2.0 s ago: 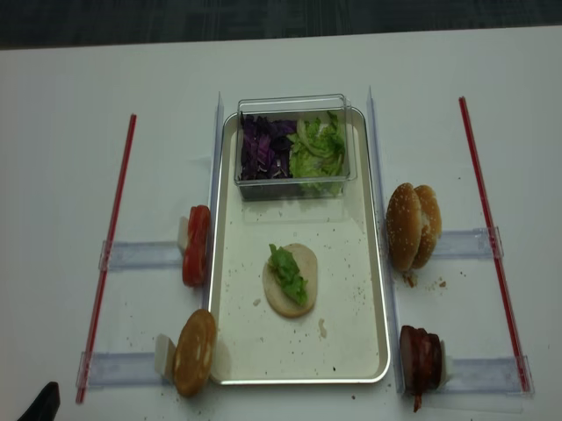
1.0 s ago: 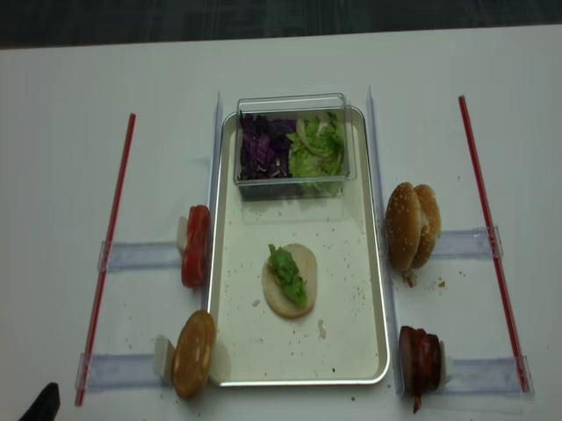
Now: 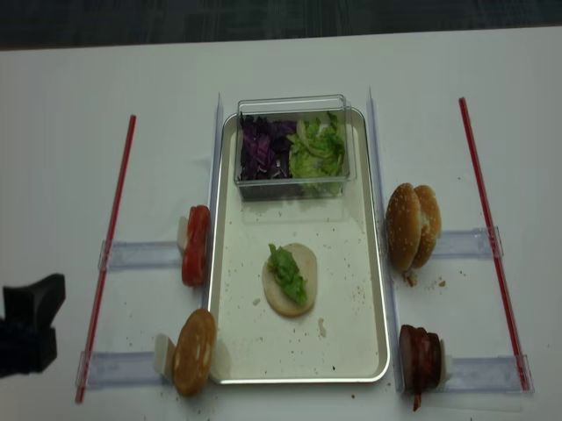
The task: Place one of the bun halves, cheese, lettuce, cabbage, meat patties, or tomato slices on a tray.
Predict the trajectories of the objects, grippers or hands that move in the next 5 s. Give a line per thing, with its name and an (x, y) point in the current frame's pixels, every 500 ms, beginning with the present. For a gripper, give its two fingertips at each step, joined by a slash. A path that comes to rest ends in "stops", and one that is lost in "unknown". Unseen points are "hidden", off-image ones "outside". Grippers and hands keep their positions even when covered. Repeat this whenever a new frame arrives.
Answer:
black gripper: (5, 288)/(61, 275) (63, 254)/(113, 257) (89, 234)/(134, 232) (93, 232)/(138, 230) (107, 227)/(151, 226) (136, 220)/(181, 224) (167, 244)/(212, 248) (176, 255)/(221, 260) (186, 255)/(226, 260) (187, 251)/(222, 255) (190, 250)/(217, 253)

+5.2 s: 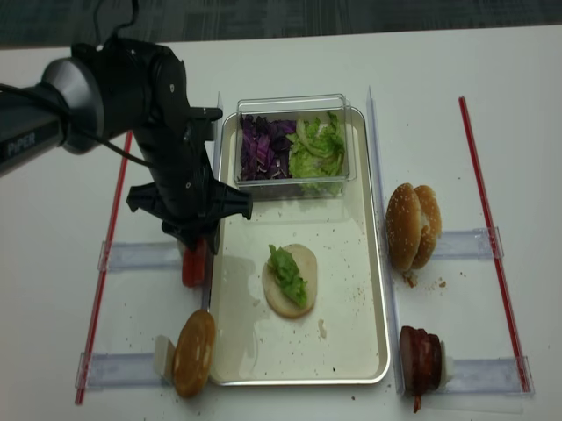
red tomato slice: (200, 245) (200, 245) (200, 245) (200, 245) (200, 237) (199, 220) (206, 213) (223, 211) (279, 204) (315, 189) (299, 204)
black gripper: (193, 250)/(214, 253) (194, 246)/(203, 248) (194, 246)/(202, 248) (193, 246)/(201, 247) (193, 239)/(201, 240) (190, 217)/(198, 218) (197, 211)/(205, 211) (216, 214)/(223, 211) (269, 210)/(277, 201) (305, 195)/(312, 182) (289, 210)/(296, 198)

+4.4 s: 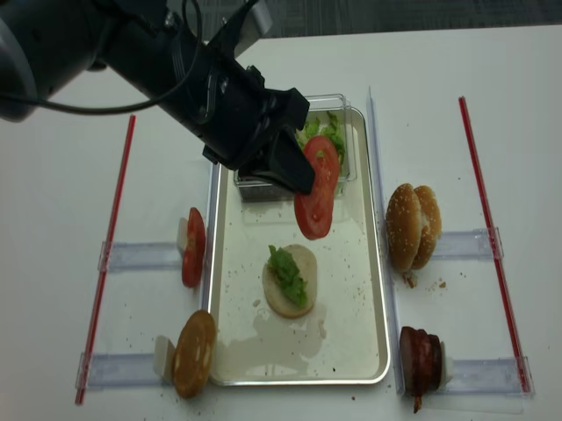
red tomato slice: (317, 187) (301, 202) (290, 222) (295, 247) (297, 261) (297, 270) (291, 269) stops
black gripper: (307, 193)/(314, 180) (291, 208)/(298, 196) (281, 228)/(287, 217) (286, 254)/(291, 242) (288, 265)/(294, 254) (288, 273)/(293, 263) (283, 271)/(287, 262) stops

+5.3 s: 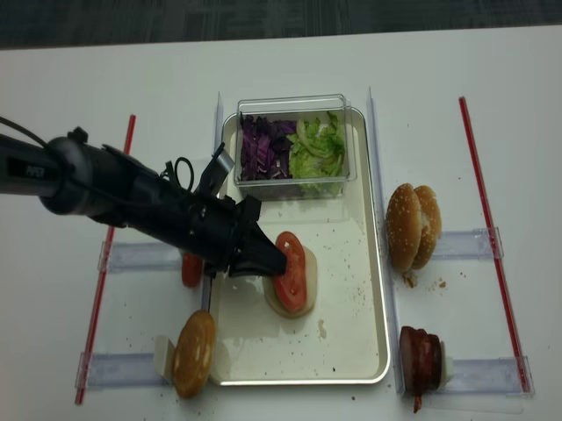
black gripper: (281, 275)/(287, 265) (288, 280)/(294, 270) (288, 277)/(297, 262) (284, 278)/(303, 258) (282, 280)/(307, 258) (280, 287)/(306, 266) (267, 272)/(298, 256) (255, 230)/(291, 218) (219, 175)/(264, 173) (171, 154)/(224, 161) (159, 151)/(214, 160)

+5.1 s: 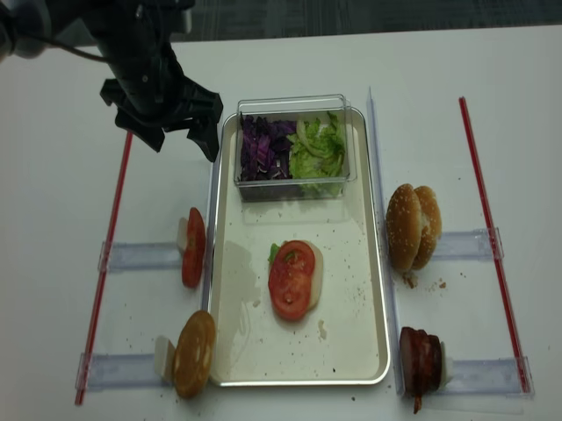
black gripper: (159, 151)/(213, 160) (121, 146)/(175, 154) (82, 142)/(137, 148) (69, 149)/(121, 154) (72, 163)/(122, 168) (65, 191)/(116, 197) (40, 244)/(98, 254) (15, 297)/(80, 310) (17, 359)/(75, 373) (49, 389)/(67, 391) (49, 393)/(56, 394)

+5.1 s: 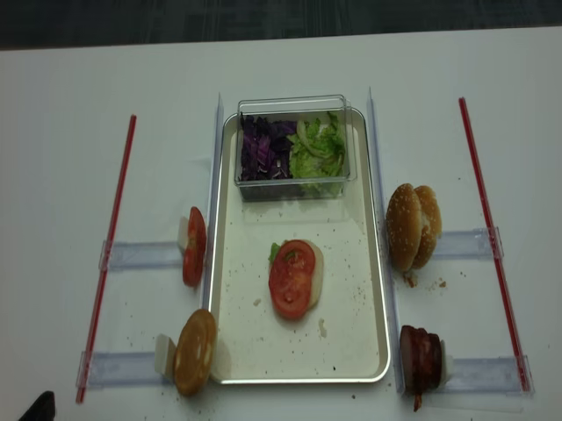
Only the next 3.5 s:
black gripper: (47, 392)/(53, 393) (42, 390)/(48, 391) (38, 387)/(44, 388) stops

